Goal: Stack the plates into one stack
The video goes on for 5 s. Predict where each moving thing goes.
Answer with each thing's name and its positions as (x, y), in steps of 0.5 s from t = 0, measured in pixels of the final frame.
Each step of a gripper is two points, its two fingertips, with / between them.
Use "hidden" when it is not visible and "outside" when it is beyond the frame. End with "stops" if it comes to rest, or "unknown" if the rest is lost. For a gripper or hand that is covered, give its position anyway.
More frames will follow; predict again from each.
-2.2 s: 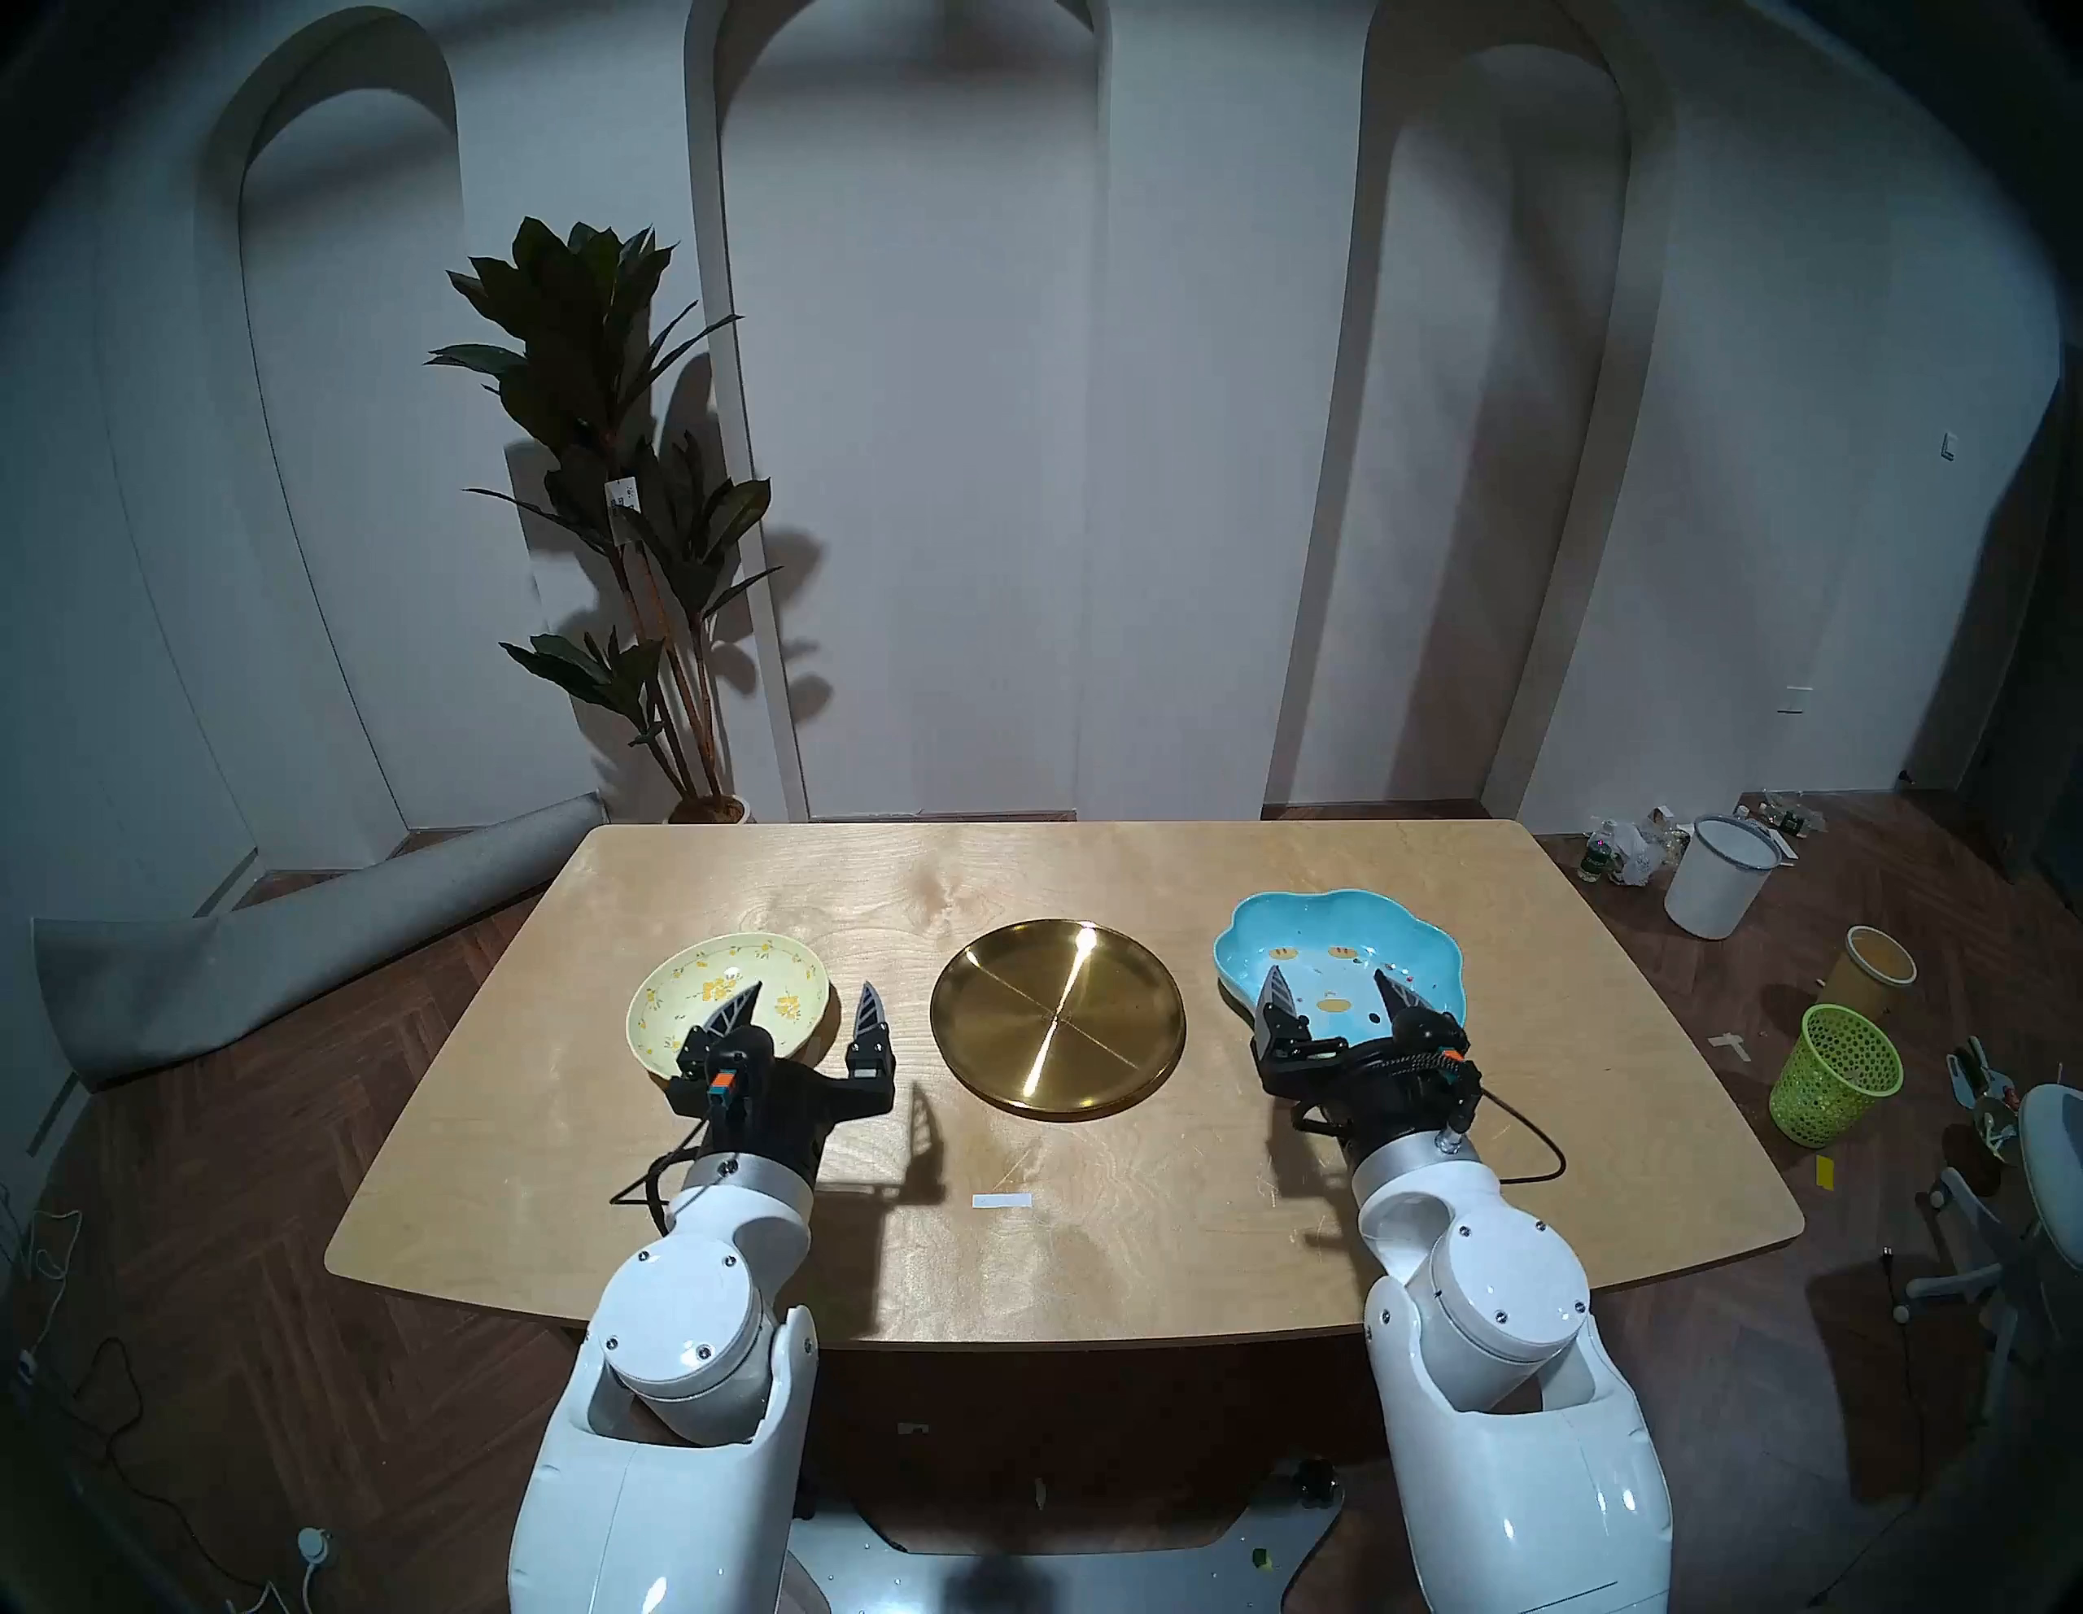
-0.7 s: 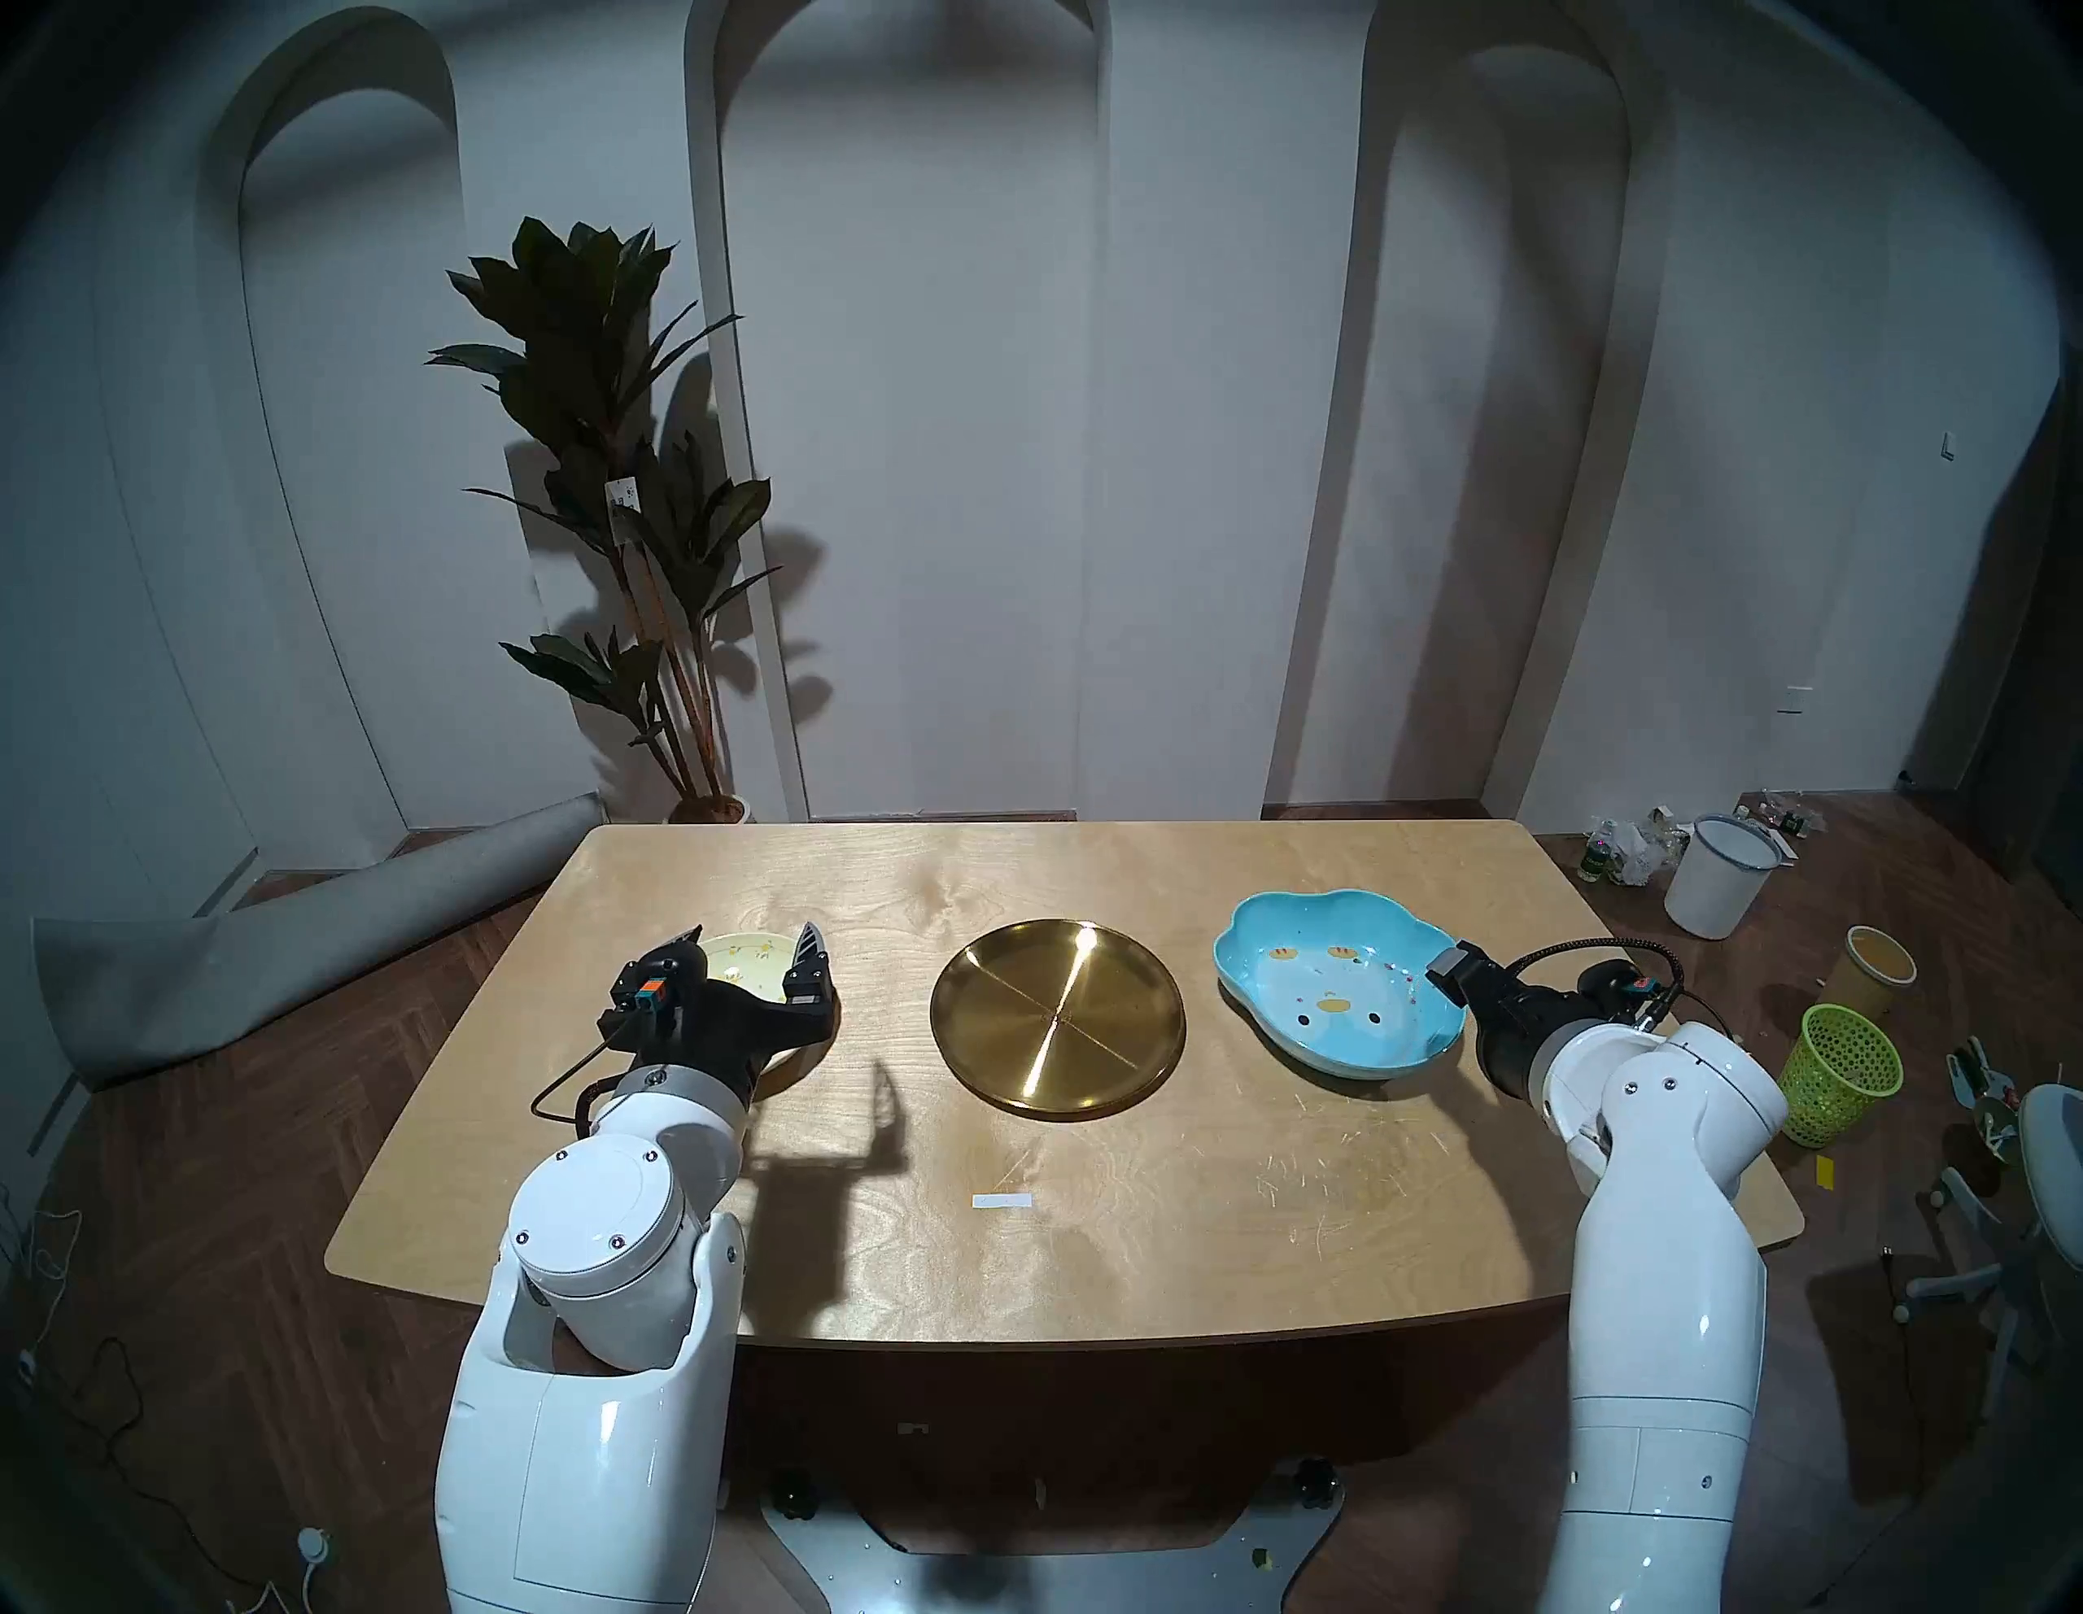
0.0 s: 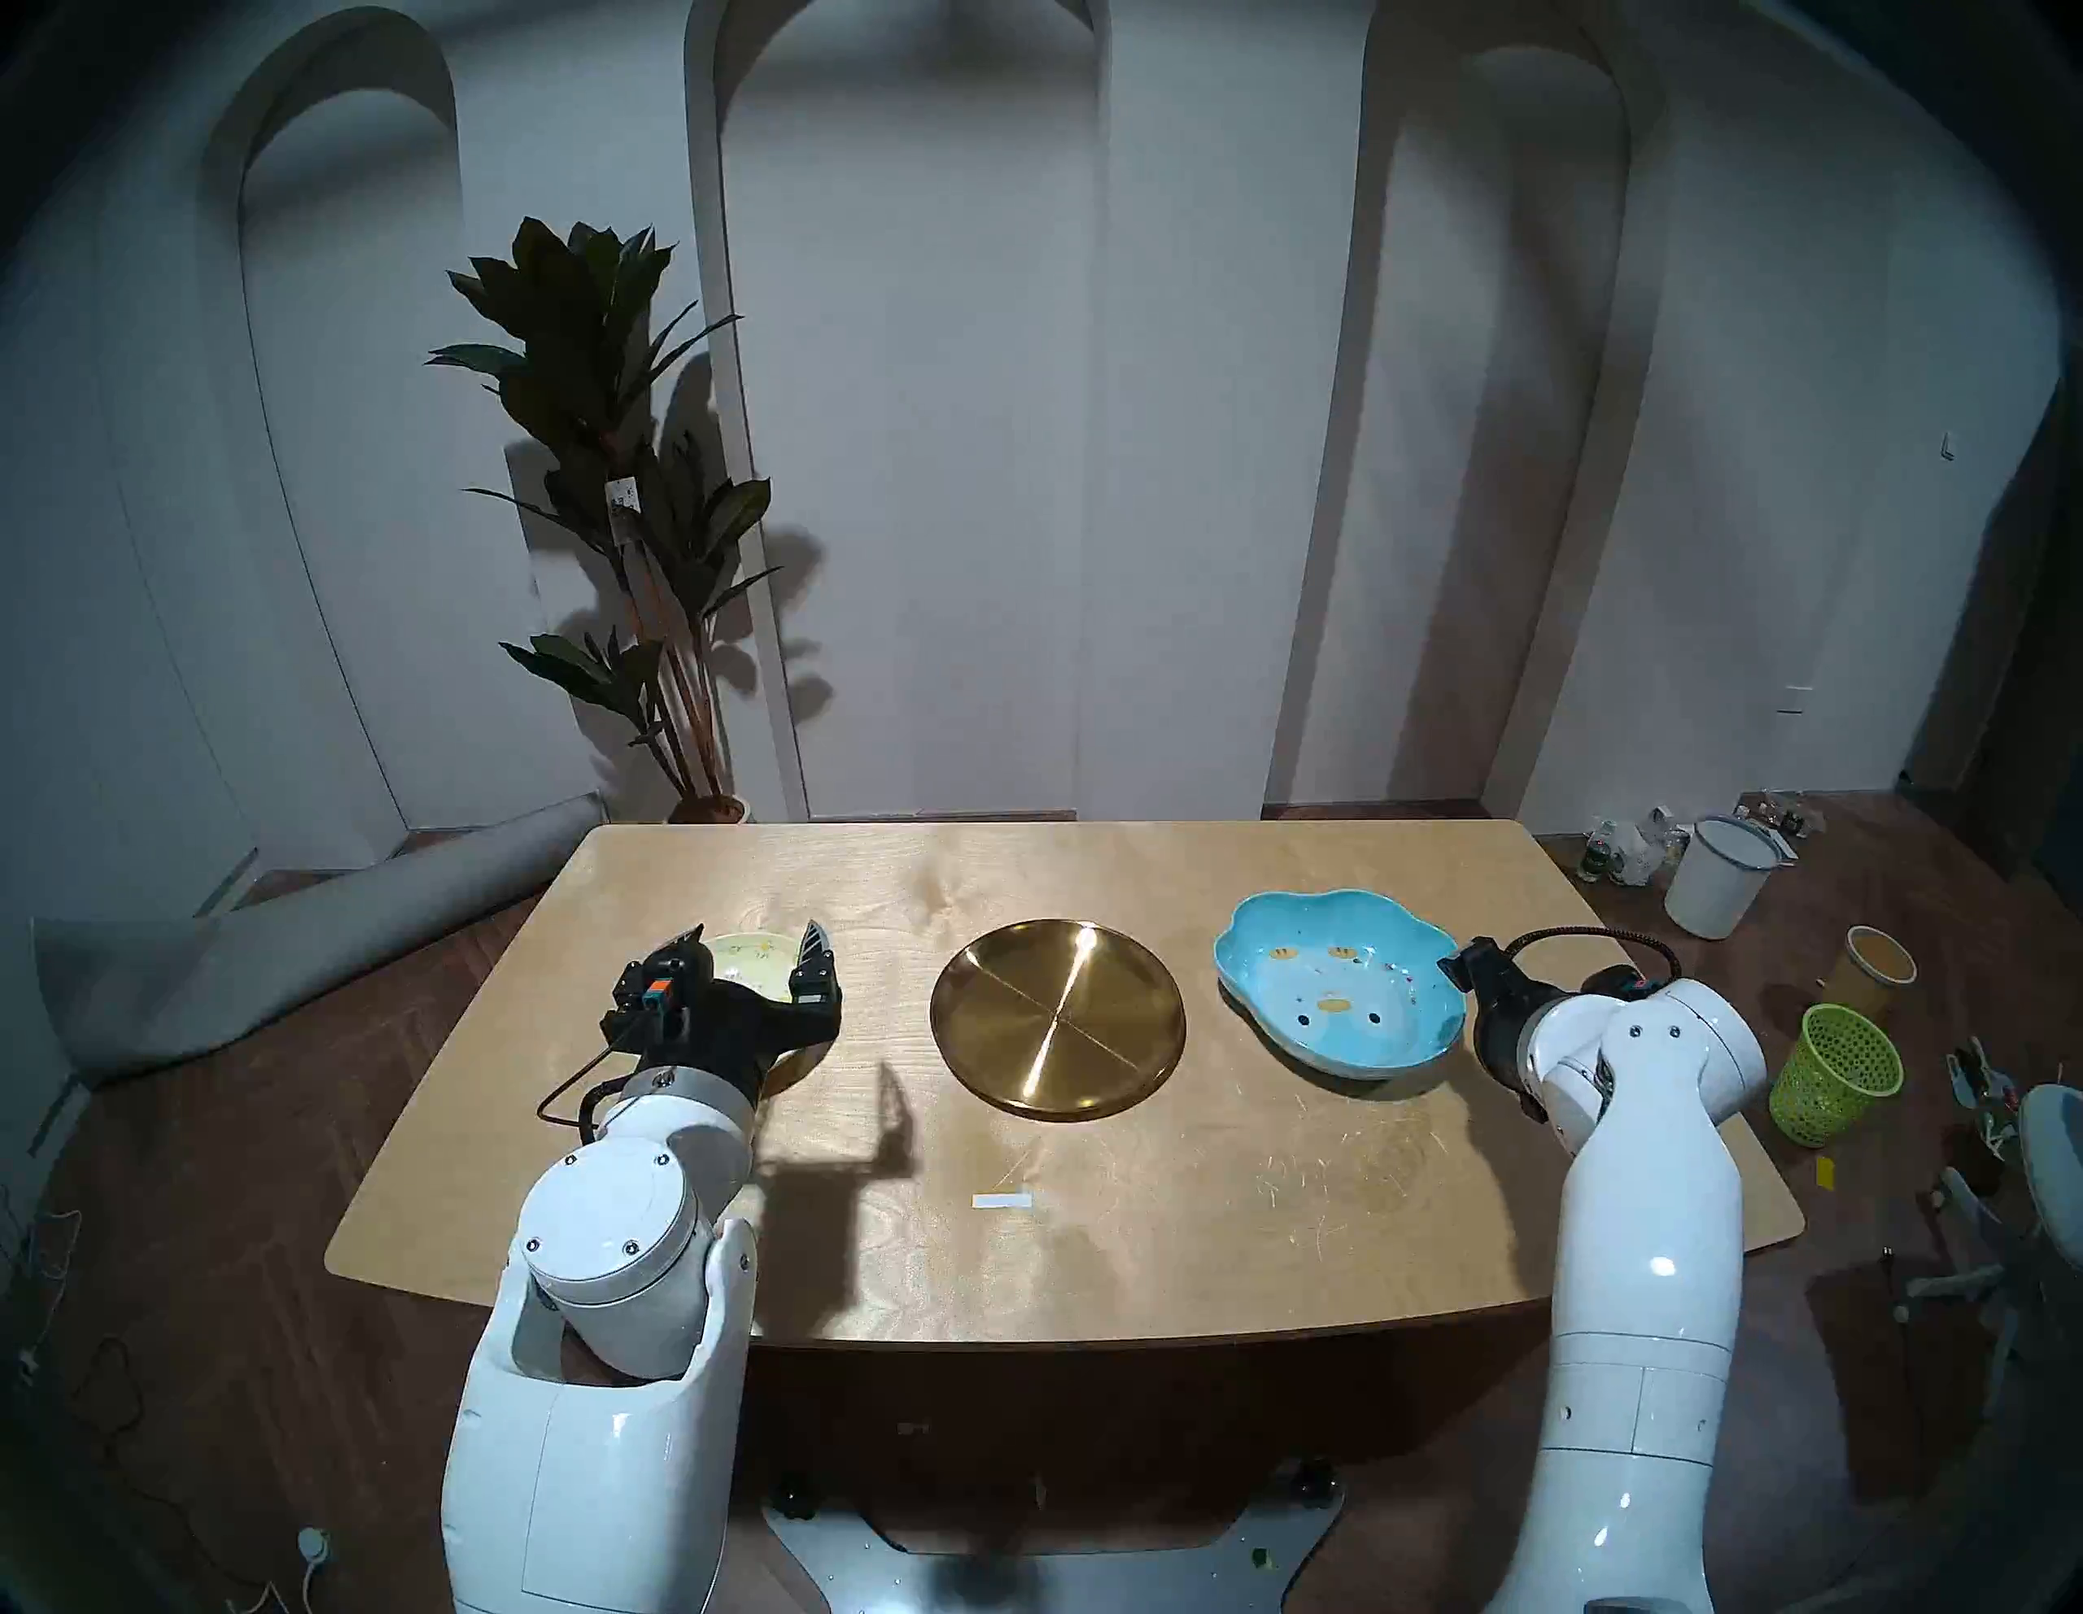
blue flower-shaped plate: (1341, 980) (1341, 980) (1333, 973) (1318, 928) (1267, 881) (1154, 896) (1069, 907) (1035, 933) (1028, 969) (1037, 983) (1049, 998)
robot's left gripper: (707, 926)/(812, 921) (697, 935)/(803, 929) (692, 944)/(798, 936) (692, 947)/(798, 938) (693, 949)/(800, 941) (666, 963)/(775, 952) (617, 969)/(727, 950) (607, 975)/(716, 951) (610, 982)/(719, 960) (612, 984)/(721, 963) (634, 981)/(743, 962)
robot's right gripper: (1494, 1060)/(1449, 980) (1446, 1052)/(1401, 976) (1420, 1032)/(1400, 1001) (1412, 1000)/(1410, 998) (1391, 915)/(1390, 912) (1255, 948)/(1253, 946) (1166, 945)/(1165, 942) (1141, 949)/(1139, 947) (1134, 993)/(1132, 991) (1141, 1001)/(1139, 999) (1166, 1026)/(1163, 1024)

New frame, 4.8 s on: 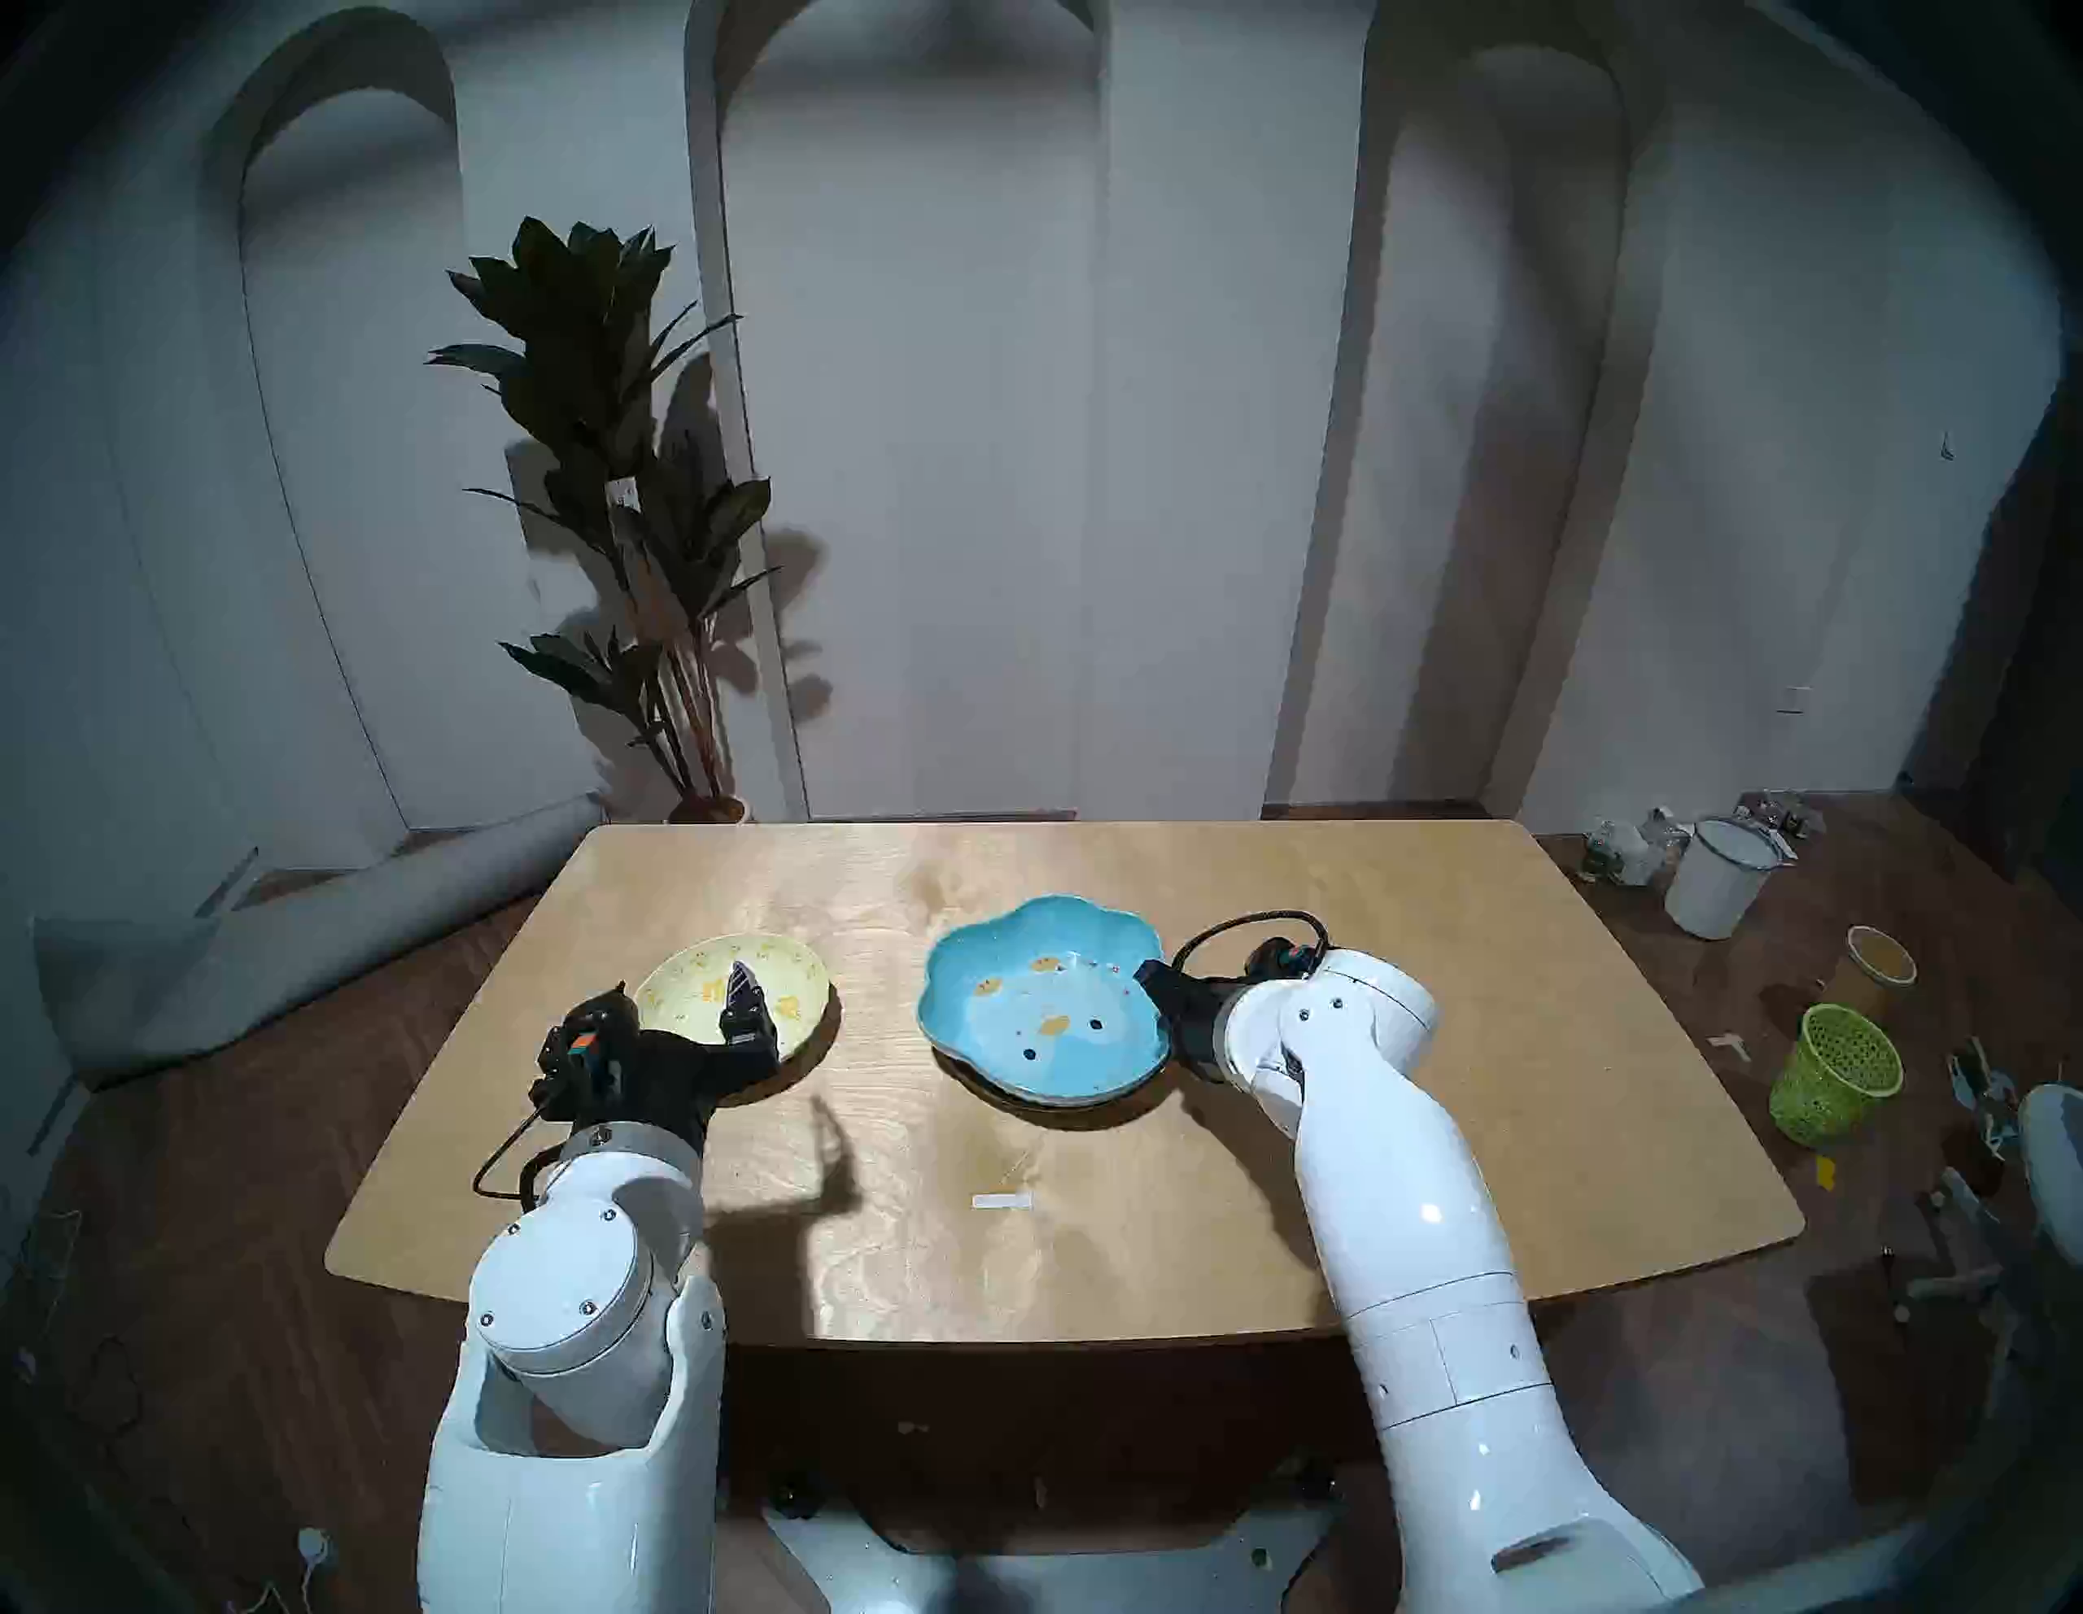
robot's left gripper: (628, 982)/(737, 962) (638, 979)/(747, 961) (627, 977)/(736, 957) (634, 974)/(742, 953) (659, 976)/(761, 955) (569, 921)/(673, 898) (579, 912)/(682, 893) (560, 923)/(657, 899) (560, 969)/(643, 932) (596, 993)/(668, 950) (610, 982)/(679, 940)
robot's right gripper: (1155, 1023)/(1153, 1021) (1165, 1022)/(1163, 1020) (1167, 1022)/(1109, 974) (1207, 981)/(1142, 928) (1342, 923)/(1264, 883) (1518, 903)/(1438, 867) (1549, 919)/(1471, 893) (1516, 929)/(1443, 922) (1508, 914)/(1438, 920) (1505, 907)/(1439, 926) (1510, 897)/(1447, 917)

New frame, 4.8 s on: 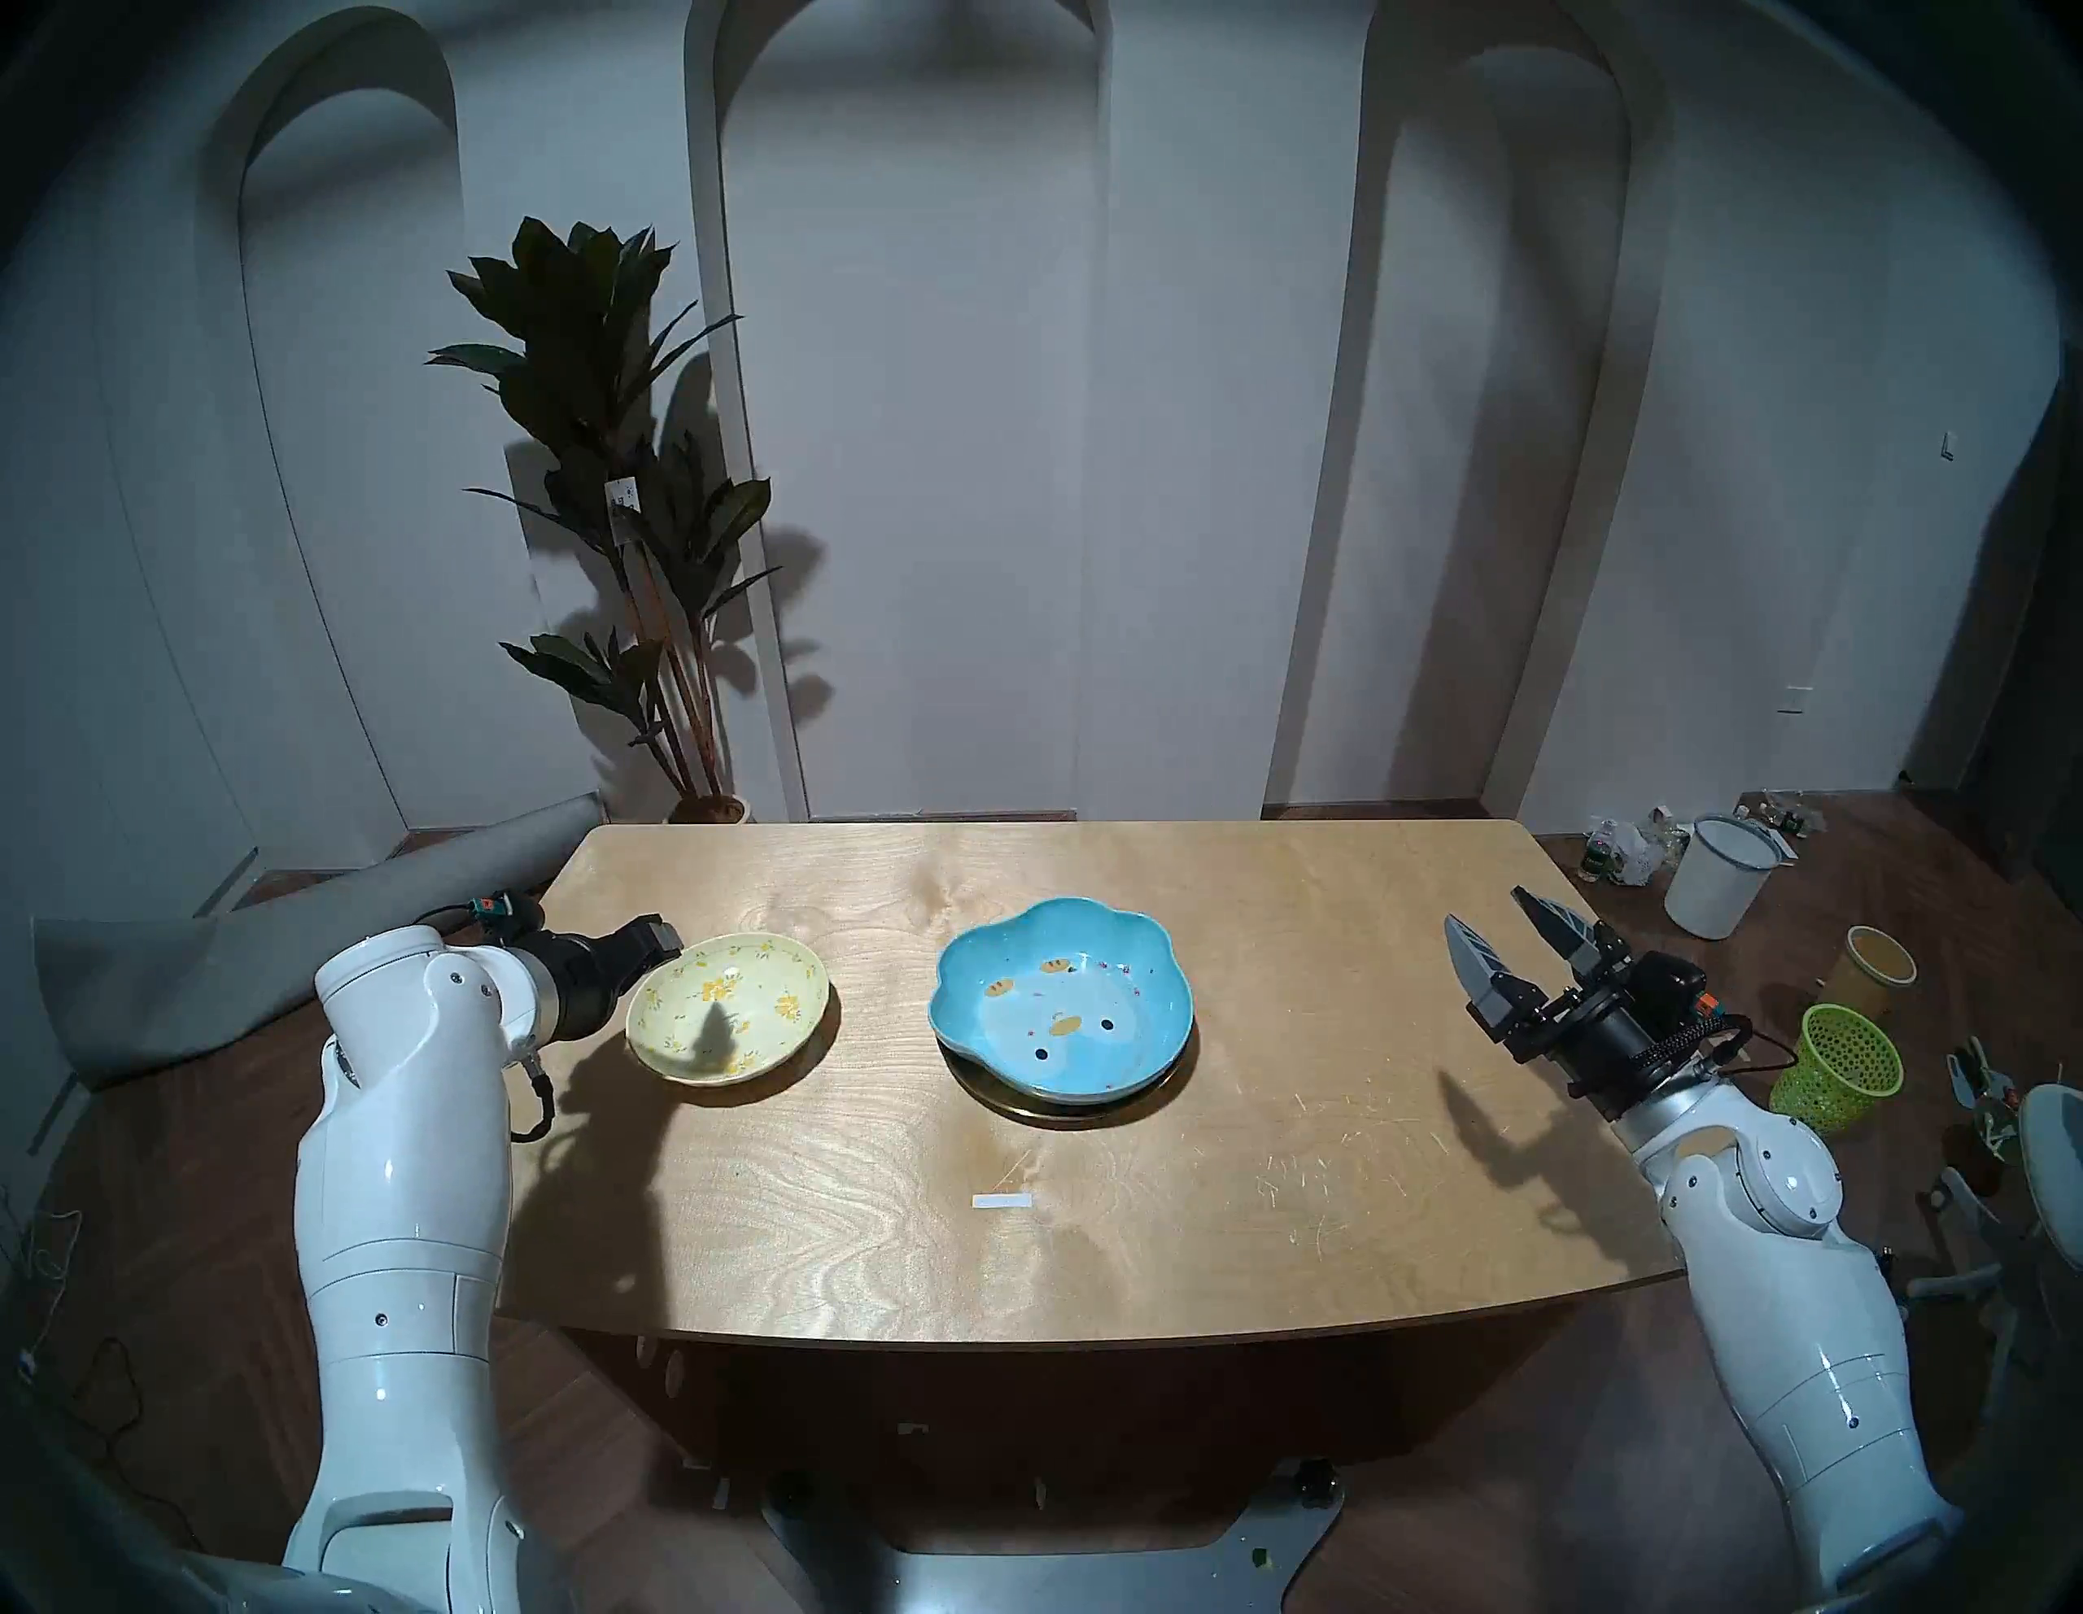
yellow patterned plate: (729, 1006) (729, 1006) (729, 1006) (729, 1006) (738, 1003) (753, 998) (765, 992) (771, 992) (765, 970) (832, 948) (904, 929)
robot's left gripper: (608, 982)/(678, 939) (609, 984)/(678, 940) (612, 1008)/(682, 964) (640, 1035)/(708, 989) (653, 1055)/(722, 1008) (675, 1054)/(706, 1032) (694, 1032)/(696, 1030) (696, 1017)/(697, 1015) (695, 998)/(696, 996) (716, 958)/(717, 956) (829, 960)/(830, 958)
robot's right gripper: (1507, 901)/(1444, 927) (1509, 879)/(1446, 892) (1508, 872)/(1442, 879) (1510, 869)/(1444, 874) (1512, 865)/(1446, 871) (1520, 863)/(1452, 868) (1521, 864)/(1453, 868) (1509, 869)/(1441, 874) (1501, 874)/(1434, 879) (1500, 880)/(1434, 885) (1506, 895)/(1441, 899)

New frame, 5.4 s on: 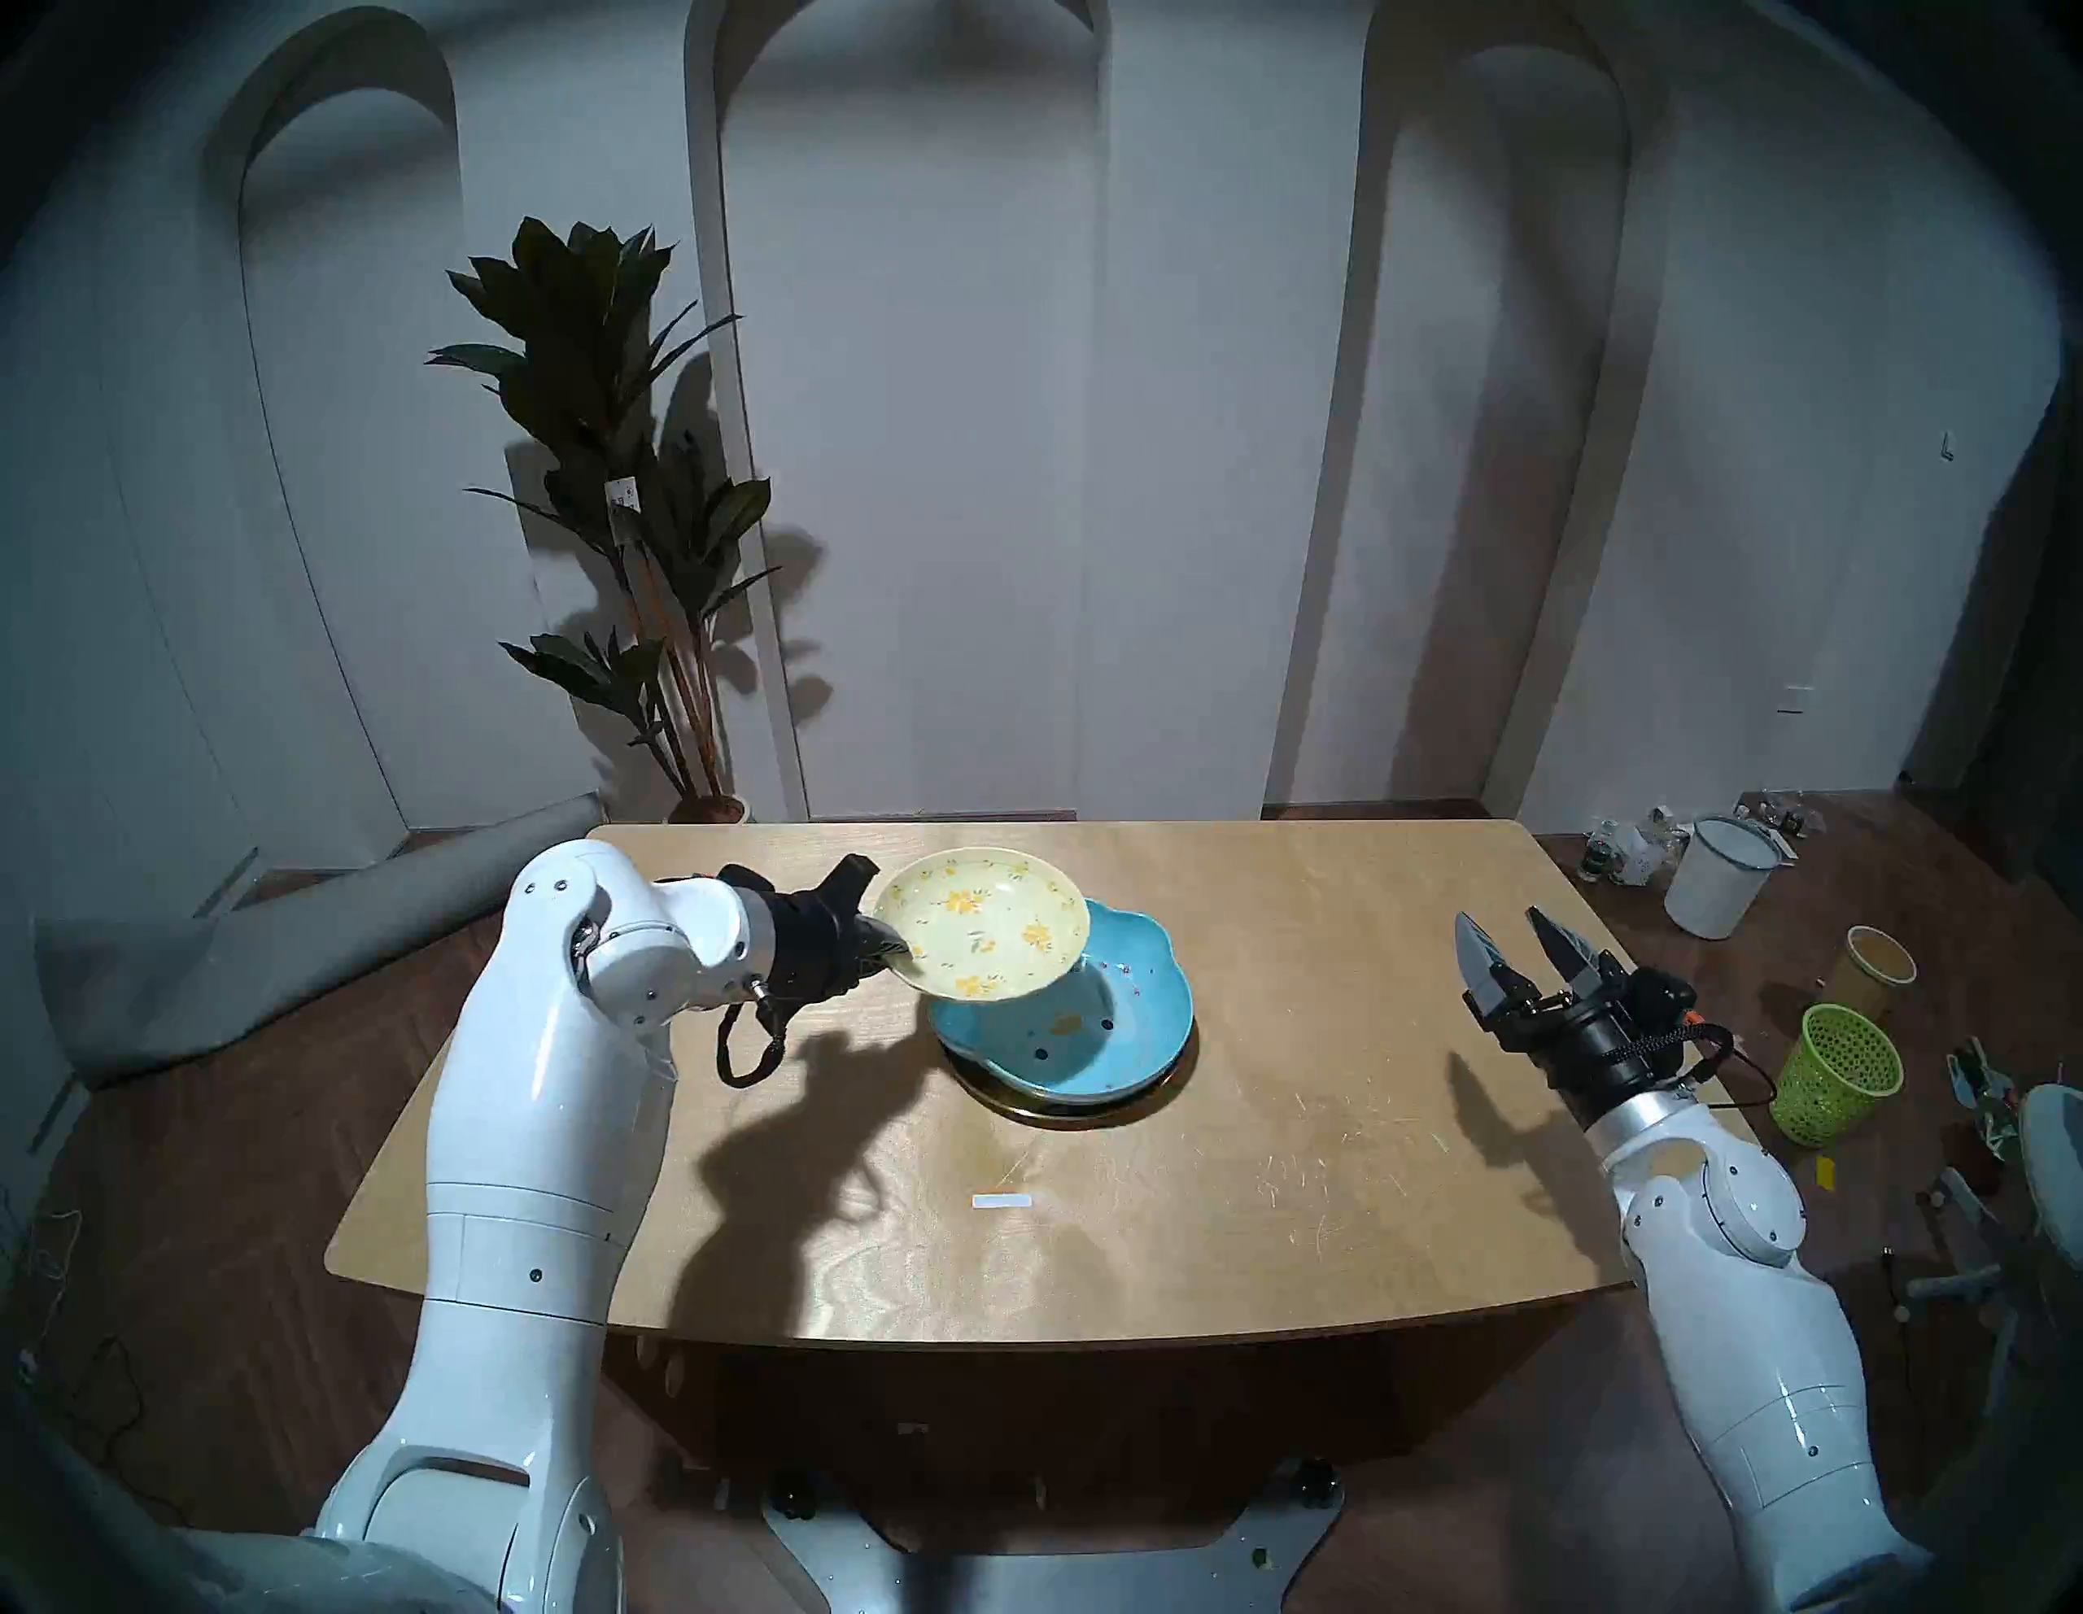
yellow patterned plate: (980, 924) (1019, 950) (1040, 967) (1064, 980) (1067, 986) stops
robot's left gripper: (901, 949)/(902, 947) (943, 969)/(944, 967) (965, 993)/(967, 991) (988, 998)/(989, 996) (995, 991)/(997, 989) (959, 989)/(1023, 933) (900, 881)/(972, 831) (746, 851)/(829, 814) (665, 842)/(755, 818) (622, 822)/(714, 811) (624, 793)/(718, 794)
robot's right gripper: (1520, 920)/(1455, 923) (1539, 927)/(1473, 930) (1543, 926)/(1476, 929) (1548, 930)/(1481, 932) (1552, 929)/(1485, 932) (1552, 929)/(1486, 932) (1538, 928)/(1472, 932) (1480, 914)/(1413, 925) (1428, 889)/(1358, 905) (1402, 877)/(1327, 890) (1400, 863)/(1321, 872)

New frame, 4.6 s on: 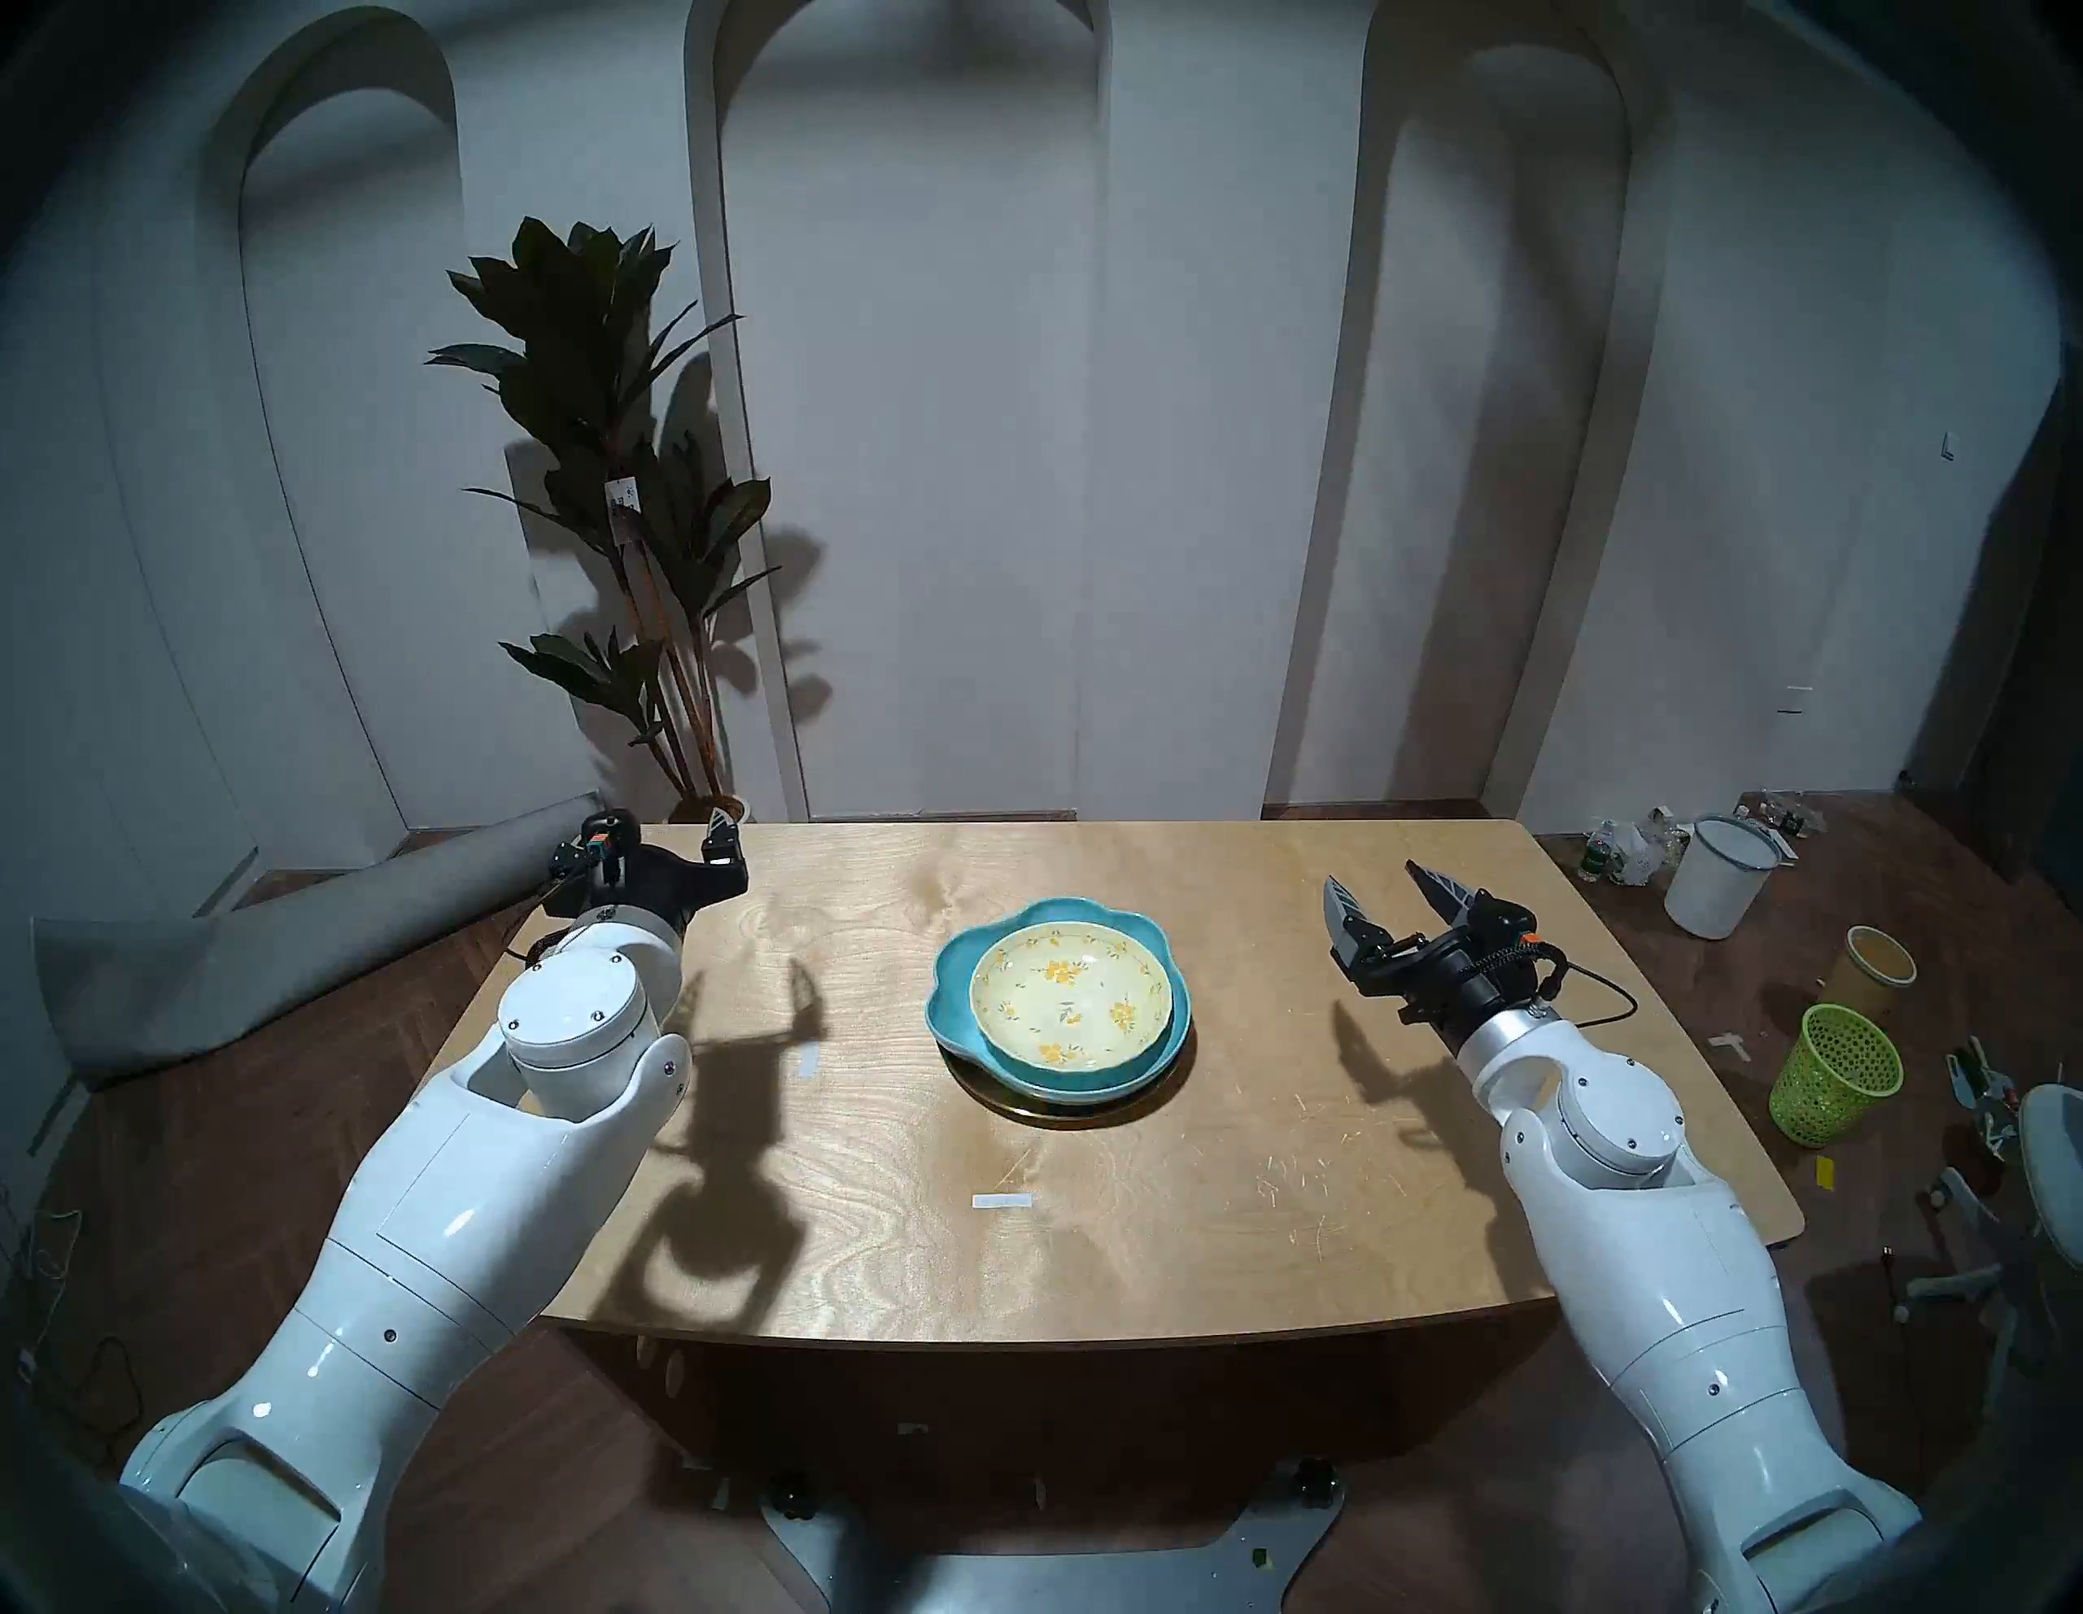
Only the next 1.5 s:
robot's left gripper: (621, 817)/(714, 808) (623, 786)/(718, 789) (632, 768)/(727, 775) (646, 751)/(737, 758)

